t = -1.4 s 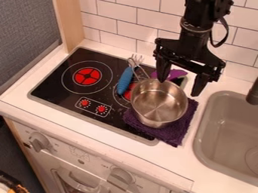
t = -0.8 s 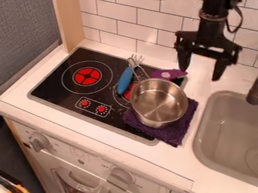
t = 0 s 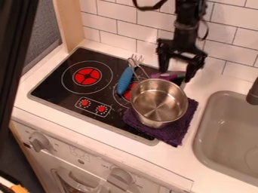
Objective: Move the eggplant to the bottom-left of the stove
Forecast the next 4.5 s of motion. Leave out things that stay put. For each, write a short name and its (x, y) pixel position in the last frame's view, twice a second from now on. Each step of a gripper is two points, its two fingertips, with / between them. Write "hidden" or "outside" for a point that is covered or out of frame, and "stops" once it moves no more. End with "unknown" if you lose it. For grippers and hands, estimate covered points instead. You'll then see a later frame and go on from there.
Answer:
purple toy eggplant: (168, 77) (166, 77) (167, 80) (183, 59) (129, 52) (79, 55) (59, 70) (52, 86) (51, 89) (51, 89)
black robot gripper: (163, 73)/(187, 82) (158, 77)/(180, 85) (158, 82)/(177, 88) (175, 61)/(194, 65) (120, 53)/(140, 56) (73, 55)/(92, 59) (54, 69)/(73, 74) (47, 82)/(68, 87) (44, 84)/(69, 90) (39, 80)/(69, 86)

